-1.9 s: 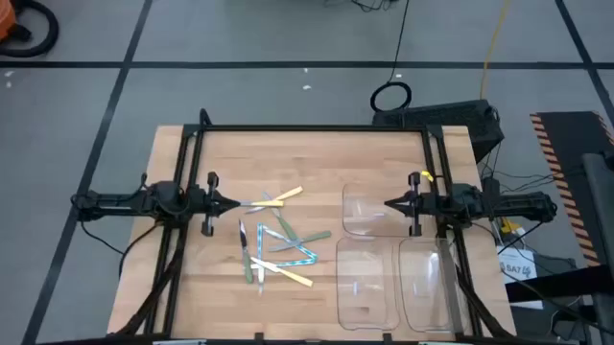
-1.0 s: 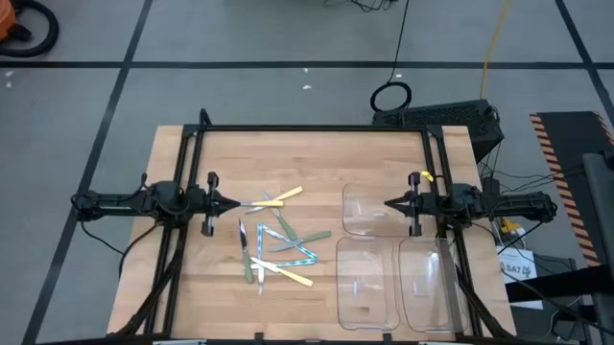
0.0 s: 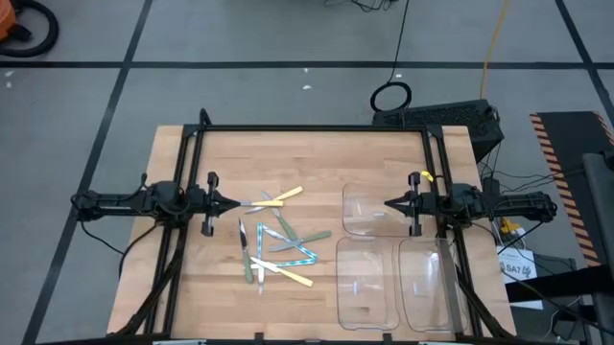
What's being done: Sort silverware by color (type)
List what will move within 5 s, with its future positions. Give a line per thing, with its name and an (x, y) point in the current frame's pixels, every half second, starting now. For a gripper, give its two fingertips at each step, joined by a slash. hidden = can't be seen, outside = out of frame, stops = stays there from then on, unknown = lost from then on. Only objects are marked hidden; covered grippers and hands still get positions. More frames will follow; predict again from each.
robot's right gripper: (384, 204)/(384, 204) (384, 204)/(384, 204) (384, 204)/(384, 204) (384, 204)/(384, 204) (384, 204)/(384, 204) (384, 204)/(384, 204) (384, 204)/(384, 204) (387, 200)/(387, 200) (385, 188)/(385, 188) (369, 191)/(369, 191) (355, 202)/(355, 202)

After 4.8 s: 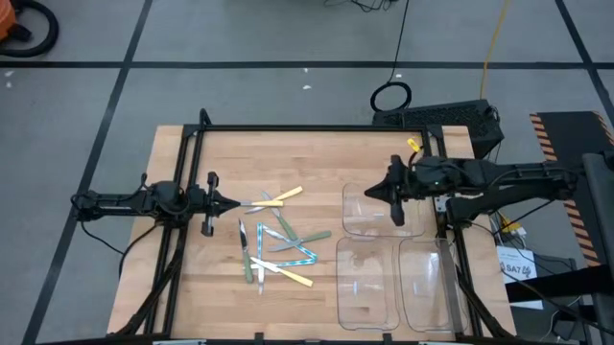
yellow-handled knife: (253, 203) (253, 203) (253, 203) (253, 203) (253, 203) (253, 203) (253, 203) (253, 203) (259, 204) (266, 206) (278, 214)
robot's left gripper: (241, 205)/(241, 205) (238, 195)/(238, 195) (239, 190)/(239, 190) (265, 194)/(265, 195) (275, 200)/(275, 203) (279, 201)/(278, 209) (276, 196)/(276, 204) (275, 199)/(275, 206) (275, 203)/(275, 207) (282, 206)/(281, 211) (300, 222)/(299, 227)
robot's right gripper: (363, 194)/(363, 194) (338, 224)/(338, 224) (330, 266)/(330, 266) (326, 265)/(326, 264) (325, 266)/(325, 265) (327, 269)/(327, 269) (329, 268)/(329, 268) (328, 268)/(328, 268) (328, 268)/(328, 268) (328, 268)/(328, 268) (338, 263)/(338, 263)

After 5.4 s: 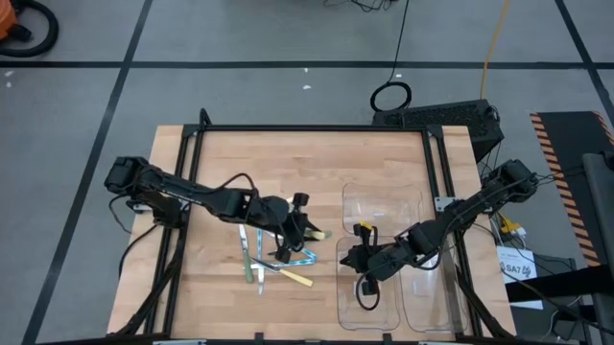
yellow-handled knife: (294, 229) (301, 236) (302, 244) (301, 248) (304, 250) (309, 251) (314, 252) (330, 248) (355, 226) (374, 210) (375, 220)
robot's left gripper: (321, 232)/(319, 238) (329, 239)/(328, 245) (329, 247)/(327, 254) (329, 252)/(327, 259) (330, 253)/(328, 260) (334, 252)/(332, 259) (334, 250)/(331, 260) (333, 246)/(330, 256) (313, 235)/(311, 244) stops
robot's right gripper: (339, 263)/(339, 262) (334, 248)/(334, 248) (326, 249)/(326, 249) (316, 250)/(318, 237) (313, 260)/(315, 243) (314, 255)/(315, 247) (318, 253)/(319, 247) (334, 252)/(334, 247) (354, 227)/(354, 223) (376, 212)/(376, 207) (375, 221)/(375, 217)

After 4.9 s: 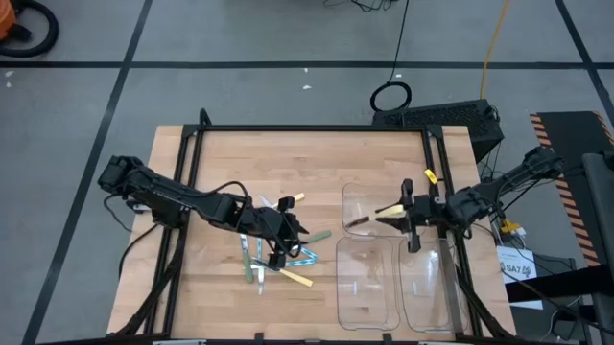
yellow-handled knife: (375, 217) (372, 234) (393, 238) hidden hidden hidden (421, 289) (423, 294) stops
robot's right gripper: (376, 219)/(376, 215) (370, 240)/(369, 236) (386, 235)/(388, 231) (409, 262)/(411, 259) (420, 275)/(423, 272) (420, 273)/(424, 270) (422, 274)/(429, 268) (412, 285)/(419, 275) (411, 305)/(412, 291) (398, 313)/(397, 298) (399, 313)/(398, 300)

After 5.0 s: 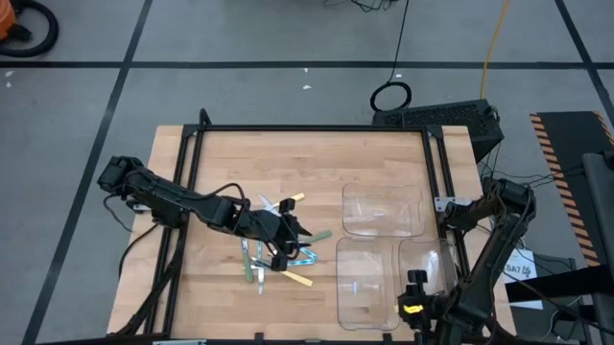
yellow-handled knife: (424, 297) (425, 294) (429, 286) (428, 284) stops
robot's left gripper: (312, 235)/(311, 245) (312, 235)/(311, 245) (313, 235)/(311, 245) (312, 235)/(311, 245) (312, 235)/(311, 245) (301, 231)/(300, 240) (291, 206)/(292, 214) (294, 194)/(297, 208) (298, 189)/(300, 201) (298, 197)/(299, 201) (298, 199)/(299, 203)
robot's right gripper: (399, 313)/(398, 300) (399, 303)/(399, 298) (413, 271)/(415, 267) (419, 265)/(423, 261) (412, 263)/(418, 256) (391, 260)/(395, 252) (383, 268)/(387, 257) (381, 269)/(384, 258) (381, 273)/(384, 263) (381, 273)/(384, 262) (378, 268)/(381, 257)

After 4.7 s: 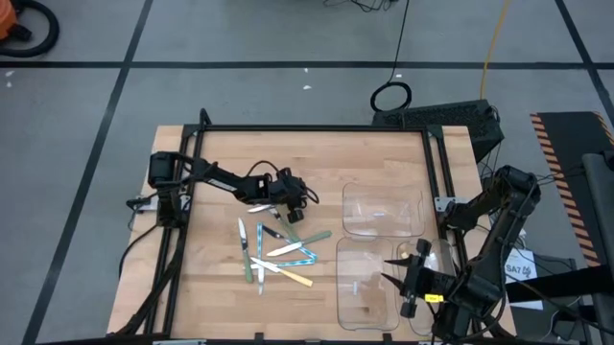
yellow-handled knife: (277, 203) (282, 211) (286, 220) (288, 231) (298, 259) (312, 274) (317, 274) (318, 273) (312, 266) (304, 267) (297, 276)
robot's left gripper: (299, 197)/(300, 201) (301, 199)/(302, 204) (315, 203)/(315, 208) (318, 228)/(317, 234) (324, 261)/(323, 269) (346, 280)/(344, 288) (346, 278)/(345, 286) (347, 274)/(345, 287) (344, 277)/(344, 277) (302, 261)/(302, 261) (302, 268)/(300, 275)
robot's right gripper: (381, 272)/(384, 262) (377, 266)/(380, 256) (364, 255)/(369, 245) (342, 273)/(346, 262) (322, 267)/(326, 250) (323, 283)/(323, 263) (323, 279)/(323, 266) (323, 276)/(324, 273) (325, 269)/(325, 268) (347, 272)/(347, 271) (349, 274)/(349, 272)

